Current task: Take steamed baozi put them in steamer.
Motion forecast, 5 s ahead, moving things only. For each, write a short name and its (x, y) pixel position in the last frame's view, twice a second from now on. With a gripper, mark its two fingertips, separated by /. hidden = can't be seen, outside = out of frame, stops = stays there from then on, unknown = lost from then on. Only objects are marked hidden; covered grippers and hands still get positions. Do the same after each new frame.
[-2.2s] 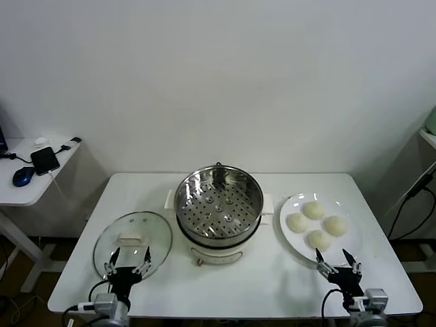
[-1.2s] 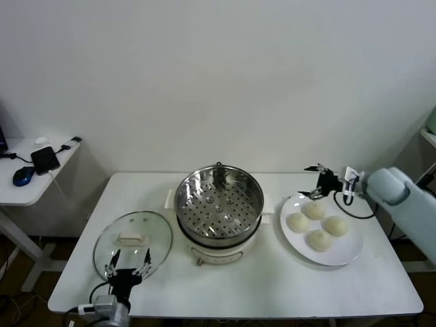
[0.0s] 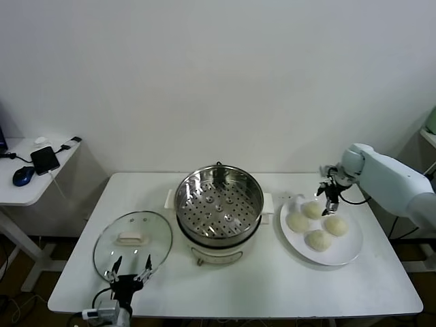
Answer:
white baozi: (313, 211) (313, 210) (310, 194) (259, 171) (240, 173) (231, 180) (223, 187) stops
robot's left gripper: (122, 257)/(150, 255) (123, 256)/(151, 255) (125, 254)/(153, 253) (129, 253)/(157, 252) (128, 253)/(157, 252) (129, 251)/(157, 251) (128, 252)/(156, 251) (131, 249)/(159, 249) (130, 251)/(158, 250) (126, 255)/(154, 254) (126, 255)/(154, 254)
robot's right gripper: (318, 197)/(321, 217) (315, 201)/(316, 217) (306, 178)/(310, 193) (239, 162)/(253, 176) (217, 183)/(235, 190) (214, 186)/(232, 191) (210, 179)/(233, 187) (268, 151)/(288, 169) (316, 188)/(325, 212) (306, 205)/(310, 227) (299, 212)/(301, 232)

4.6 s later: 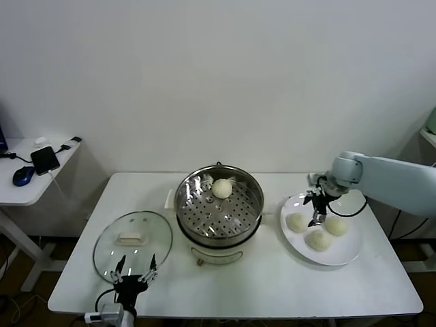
white baozi: (297, 223) (297, 222) (294, 202) (252, 181) (214, 188) (199, 204) stops
robot's left gripper: (126, 255)/(154, 254) (126, 255)/(154, 253) (127, 253)/(156, 252) (129, 248)/(158, 247) (129, 247)/(158, 246) (130, 246)/(159, 245) (133, 244)/(162, 243) (132, 246)/(161, 245) (129, 250)/(158, 248) stops
robot's right gripper: (304, 207)/(308, 229) (298, 213)/(300, 231) (297, 192)/(300, 209) (239, 164)/(240, 183) (207, 188)/(207, 207) (198, 194)/(197, 215) (232, 177)/(236, 200) (327, 194)/(335, 218) (335, 219)/(342, 244) (323, 227)/(328, 250) (319, 232)/(323, 251)

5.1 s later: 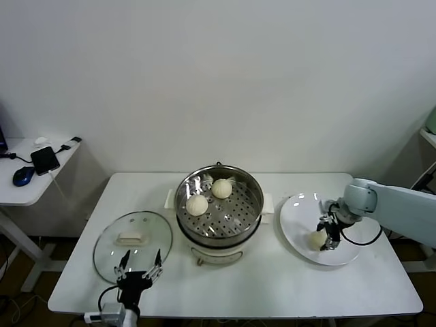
white baozi: (318, 240) (299, 192) (256, 201) (216, 223) (211, 225) stops
white baozi: hidden (336, 225) (336, 225) (336, 225) (336, 225) (336, 225) (336, 225) (336, 225) (336, 225) (332, 219) (315, 196)
robot's right gripper: (319, 231)/(323, 250) (295, 178)/(304, 196) (227, 194)/(247, 205) (206, 221)/(227, 226) (198, 218)/(225, 224) (262, 161)/(283, 179) (330, 180)/(342, 202) (339, 206)/(348, 228) (337, 214)/(345, 235) (335, 213)/(341, 230) (306, 171)/(312, 189)

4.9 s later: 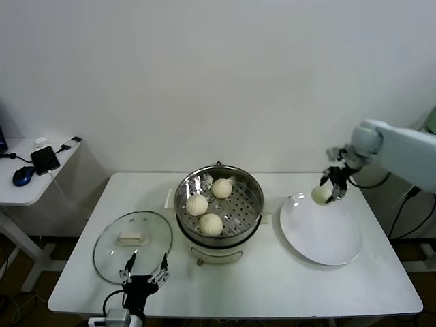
white baozi: (322, 196) (288, 200) (254, 204) (240, 206) stops
robot's left gripper: (136, 253)/(166, 253) (138, 250)/(168, 250) (137, 250)/(167, 250) (138, 250)/(167, 250) (139, 248)/(168, 248) (138, 245)/(167, 246) (131, 243)/(161, 245) (121, 240)/(152, 243) (112, 236)/(134, 247) (118, 236)/(128, 248) (123, 226)/(129, 238)
robot's right gripper: (317, 181)/(323, 198) (262, 171)/(267, 190) (246, 194)/(251, 212) (240, 197)/(245, 216) (232, 180)/(236, 203) (248, 120)/(236, 140) (294, 144)/(273, 155) (324, 211)/(301, 214) (328, 232)/(304, 233) (331, 238)/(307, 238) (332, 241)/(307, 241)

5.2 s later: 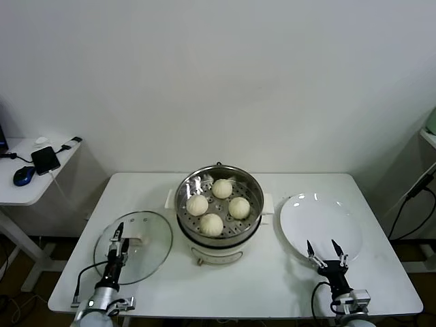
glass lid with white handle: (133, 247) (128, 237) (123, 227) (119, 217) (161, 208) (204, 199) (223, 200) (220, 202) stops
robot's left gripper: (123, 223)/(129, 236) (126, 227)/(129, 233) (125, 228)/(125, 229) (108, 198)/(109, 199) (142, 177)/(144, 179) (194, 173)/(195, 175) (219, 177)/(220, 178) (214, 179)/(215, 181) (215, 178)/(215, 182) (210, 171)/(215, 188) (180, 161)/(205, 178)
robot's right gripper: (331, 242)/(306, 243) (331, 243)/(306, 244) (331, 241)/(306, 242) (331, 238)/(306, 239) (332, 237)/(306, 239) (336, 240)/(310, 242) (340, 244)/(314, 244) (343, 243)/(316, 243) (340, 243)/(314, 244) (338, 239)/(312, 240) (339, 236)/(313, 235)

